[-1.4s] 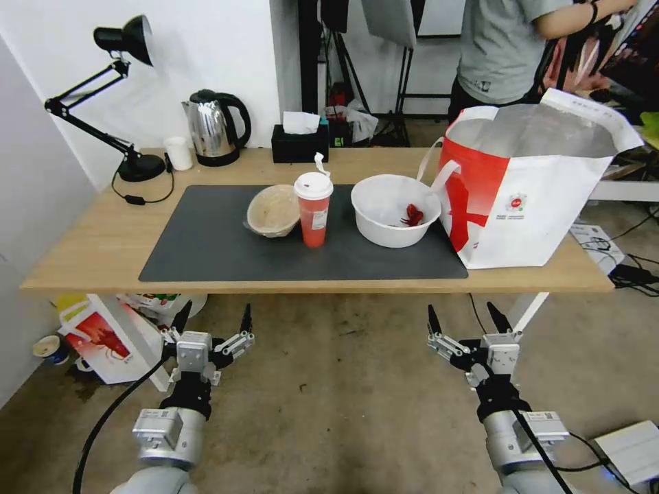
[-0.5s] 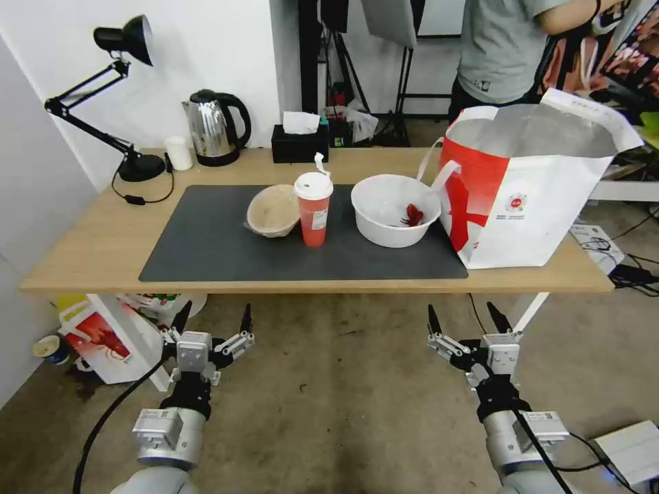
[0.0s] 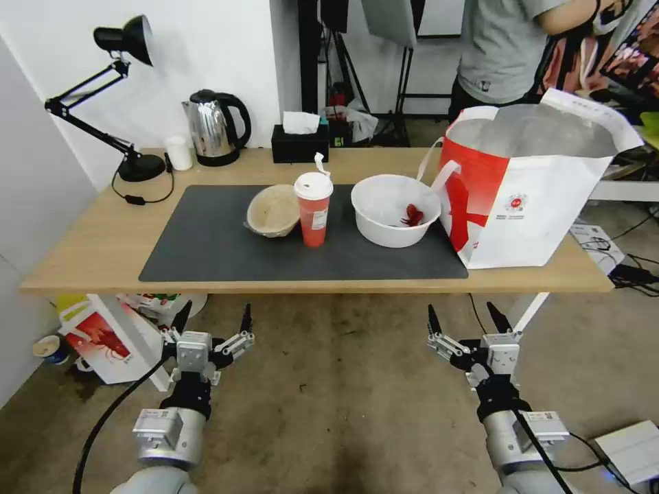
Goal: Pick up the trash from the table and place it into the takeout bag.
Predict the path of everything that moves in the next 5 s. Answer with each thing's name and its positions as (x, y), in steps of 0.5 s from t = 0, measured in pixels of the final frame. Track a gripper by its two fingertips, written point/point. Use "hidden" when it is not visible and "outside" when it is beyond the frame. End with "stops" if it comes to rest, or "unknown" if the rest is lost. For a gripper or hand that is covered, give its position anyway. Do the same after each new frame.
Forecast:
robot's right gripper: (487, 304)/(430, 306) (486, 284)/(425, 285) (497, 249)/(420, 248) (495, 239)/(417, 242) (490, 209)/(411, 226) (544, 123)/(457, 152) (503, 110)/(427, 152) (442, 131)/(387, 192) (421, 175)/(385, 237) (453, 158)/(421, 219) (449, 172)/(427, 234)

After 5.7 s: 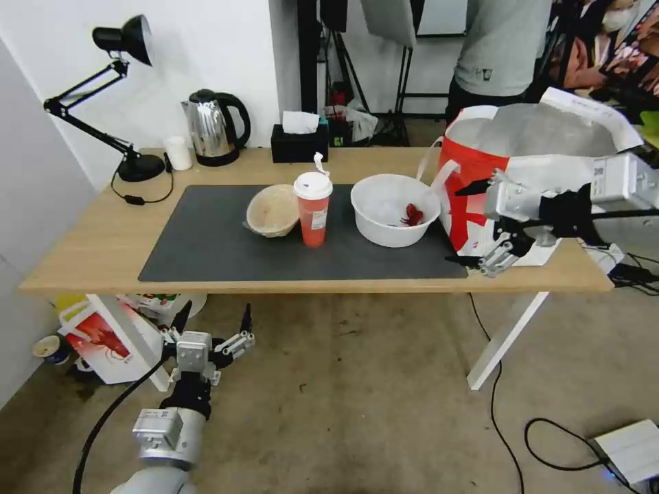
robot's right gripper: (456, 196)/(446, 258) (495, 172)/(481, 229) (435, 179)/(427, 240) (401, 196)/(390, 259) (376, 185)/(370, 243) (391, 175)/(385, 229) (394, 191)/(391, 240) (401, 205)/(397, 251) (397, 200)/(394, 245) (396, 194)/(391, 237) (388, 195)/(382, 236)

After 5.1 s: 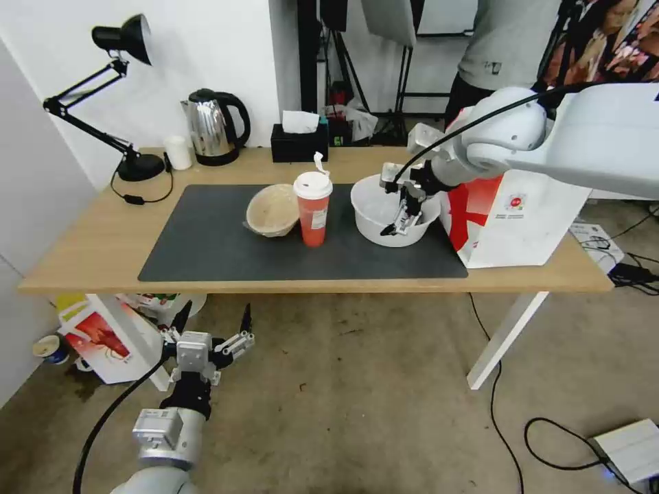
white plastic bowl: (395, 210) (395, 210) (395, 210) (395, 210) (395, 210) (395, 210) (395, 210) (395, 210) (396, 206) (396, 207) (397, 193)
robot's right gripper: (388, 194)/(382, 234) (386, 195)/(380, 234) (385, 201)/(379, 240) (386, 202)/(379, 240) (386, 206)/(379, 242) (387, 207)/(380, 242) (391, 207)/(383, 241) (385, 217)/(381, 235) (383, 226)/(383, 226) (384, 228)/(384, 229) (384, 215)/(384, 215)

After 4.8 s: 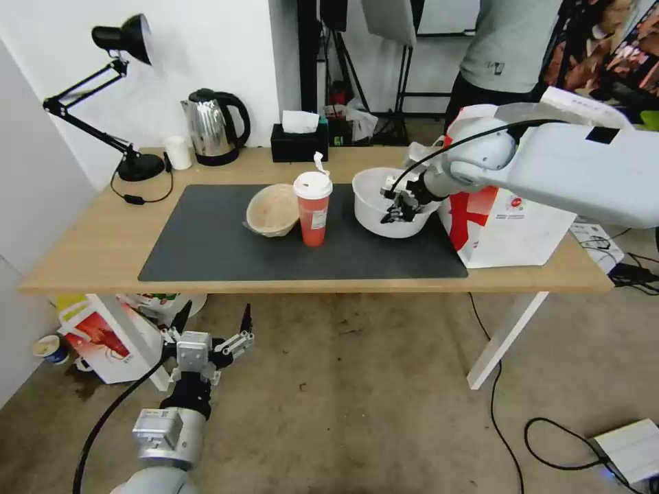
white plastic bowl: (397, 202) (397, 179) (394, 160) (392, 127) (397, 98) (412, 72) (440, 62) (490, 73) (524, 90) (545, 108) (546, 107)
robot's right gripper: (384, 221)/(384, 221) (385, 200)/(385, 200) (381, 180)/(381, 181) (373, 151)/(373, 152) (379, 119)/(379, 120) (391, 93)/(391, 93) (424, 85)/(424, 85) (478, 92)/(478, 93) (509, 122)/(509, 123) (530, 136)/(530, 137) (530, 132)/(530, 132)

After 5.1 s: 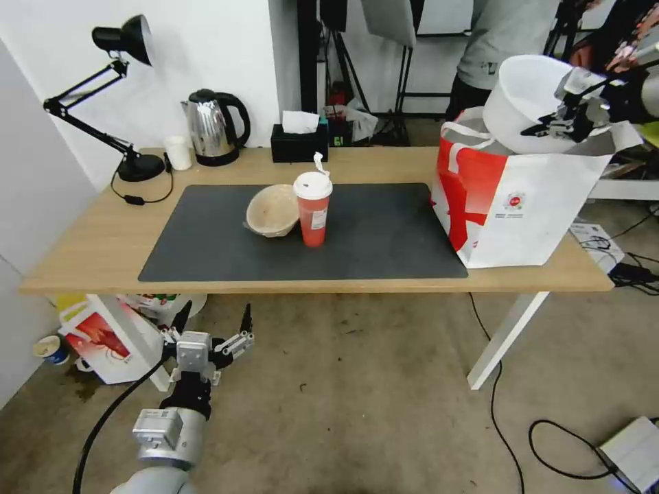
white plastic bowl: (545, 106) (521, 105) hidden hidden hidden hidden hidden hidden hidden hidden hidden
robot's right gripper: (529, 132)/(529, 133) (514, 131)/(514, 132) (506, 123)/(497, 142) (519, 106)/(498, 149) (479, 95)/(448, 143) (494, 91)/(457, 138) (499, 102)/(455, 140) (496, 131)/(443, 157) (491, 176)/(432, 193) (503, 206)/(439, 223) (511, 234)/(444, 245)

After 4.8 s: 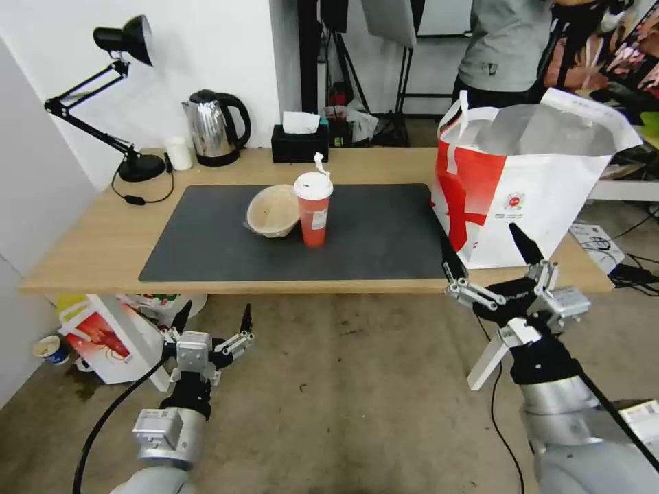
robot's right gripper: (510, 223)/(443, 237) (498, 253)/(433, 261) (476, 277)/(414, 285) (472, 290)/(411, 296) (472, 296)/(412, 300) (466, 301)/(407, 306) (466, 306)/(409, 310) (467, 307)/(409, 311) (465, 270)/(406, 285) (444, 245)/(393, 272) (426, 234)/(382, 263)

